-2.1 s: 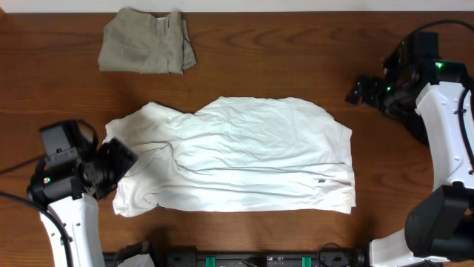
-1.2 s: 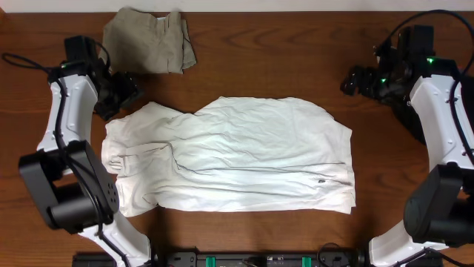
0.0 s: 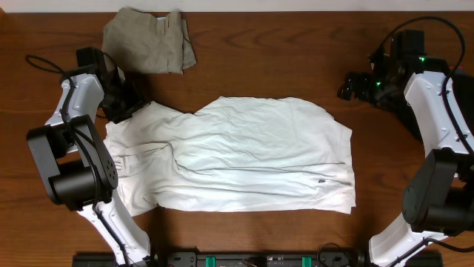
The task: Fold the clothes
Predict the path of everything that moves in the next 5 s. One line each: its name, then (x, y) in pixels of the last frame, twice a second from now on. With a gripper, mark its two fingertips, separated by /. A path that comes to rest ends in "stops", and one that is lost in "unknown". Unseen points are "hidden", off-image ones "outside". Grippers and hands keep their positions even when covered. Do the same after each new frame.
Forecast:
white T-shirt: (235, 158) (235, 158) (235, 158) (235, 158) (235, 158) (235, 158) (235, 158) (235, 156) (235, 154) (237, 163) (236, 169)
robot's left gripper: (131, 112)/(149, 101) (137, 111)/(159, 97) (140, 113)/(157, 102) (150, 107)/(150, 107) (148, 103)/(148, 102) (148, 103)/(148, 102) (148, 103)/(148, 102) (145, 97)/(146, 97) (139, 94)/(140, 94) (138, 122)/(138, 122) (128, 138)/(129, 138)
robot's right gripper: (339, 93)/(371, 102) (339, 93)/(371, 101) (339, 93)/(371, 101) (340, 93)/(372, 102) (327, 100)/(353, 108) (313, 100)/(338, 107) (314, 107)/(318, 109) (320, 108)/(320, 108) (334, 106)/(334, 106) (344, 127)/(344, 127) (356, 147)/(356, 147)

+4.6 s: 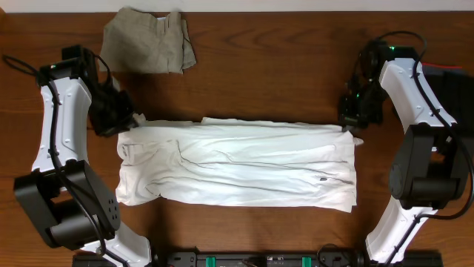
white T-shirt: (237, 164) (236, 170) (236, 173) (236, 173) (236, 173) (236, 173) (236, 173) (236, 173) (236, 173) (238, 173) (244, 174)
robot's left gripper: (135, 126)/(136, 125) (128, 140)/(129, 140) (117, 154)/(134, 144) (115, 154)/(135, 143) (124, 146)/(138, 138) (170, 148)/(186, 142) (181, 165)/(197, 159) (182, 165)/(199, 158) (183, 172)/(200, 165) stops
robot's right gripper: (345, 131)/(345, 131) (357, 147)/(357, 147) (344, 155)/(353, 155) (337, 147)/(373, 150) (345, 137)/(379, 147) (329, 146)/(356, 157) (327, 153)/(354, 165) (327, 162)/(350, 173) (336, 166)/(339, 167) (343, 169)/(343, 169) (366, 165)/(371, 167)

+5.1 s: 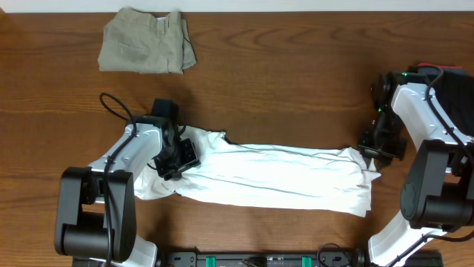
white T-shirt: (245, 174) (244, 174) (244, 174) (244, 174) (244, 174) (244, 174) (244, 174) (242, 172) (234, 169) (224, 168) (219, 168)
robot's left gripper: (182, 173)/(198, 165) (161, 168)/(180, 158) (135, 165)/(150, 152) (193, 154)/(194, 153) (220, 163)/(221, 163) (220, 168)/(221, 168) (207, 162)/(208, 161) (178, 162)/(181, 160) (148, 163)/(150, 160) (126, 170)/(128, 166) (112, 168)/(128, 141)
robot's right gripper: (372, 169)/(379, 171) (367, 160)/(391, 169) (344, 155)/(347, 156) (308, 164)/(308, 164) (311, 174)/(311, 174) (317, 175)/(317, 175) (327, 176)/(327, 176) (331, 172)/(333, 173) (331, 158)/(333, 160) (345, 133)/(353, 137) (338, 135)/(370, 147)

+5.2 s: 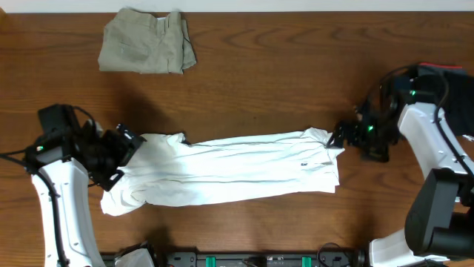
white T-shirt: (219, 168) (219, 168) (219, 168) (219, 168) (219, 169) (219, 169) (234, 161) (250, 153) (245, 155) (240, 157) (235, 159)
robot's right gripper: (327, 146)/(358, 157) (315, 164)/(342, 174) (322, 151)/(348, 160) (312, 148)/(337, 153) (297, 153)/(314, 158) (301, 162)/(314, 168) (314, 160)/(315, 160) (348, 125)/(348, 125) (338, 135)/(339, 135) (311, 143)/(312, 143) (304, 142)/(304, 142)

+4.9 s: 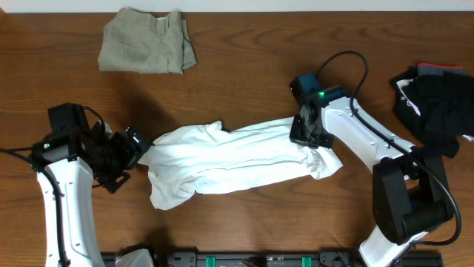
robot's right gripper: (306, 143)/(307, 143) (294, 139)/(299, 141) (277, 130)/(300, 137) (281, 115)/(311, 118) (281, 133)/(305, 137) (256, 134)/(276, 137) (254, 130)/(276, 134) (292, 142)/(311, 146) (294, 168)/(305, 171) (287, 177)/(291, 179) (285, 130)/(294, 132)

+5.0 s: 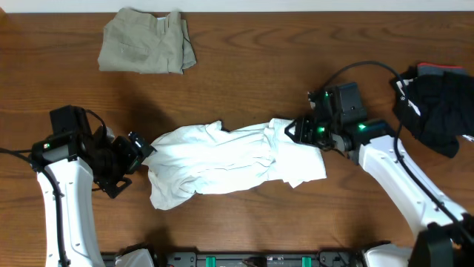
white T-shirt: (233, 159) (235, 159) (236, 159) (237, 159) (237, 159) (239, 158) (240, 157) (259, 155) (283, 152) (287, 151) (274, 150)
robot's right gripper: (285, 130)/(294, 132) (275, 126)/(285, 129) (283, 130)/(295, 133) (316, 128)/(339, 133) (310, 148)/(333, 153) (300, 152)/(321, 155) (308, 153)/(312, 153) (338, 151)/(339, 151) (367, 160)/(367, 160) (362, 156)/(362, 156) (323, 152)/(325, 153)

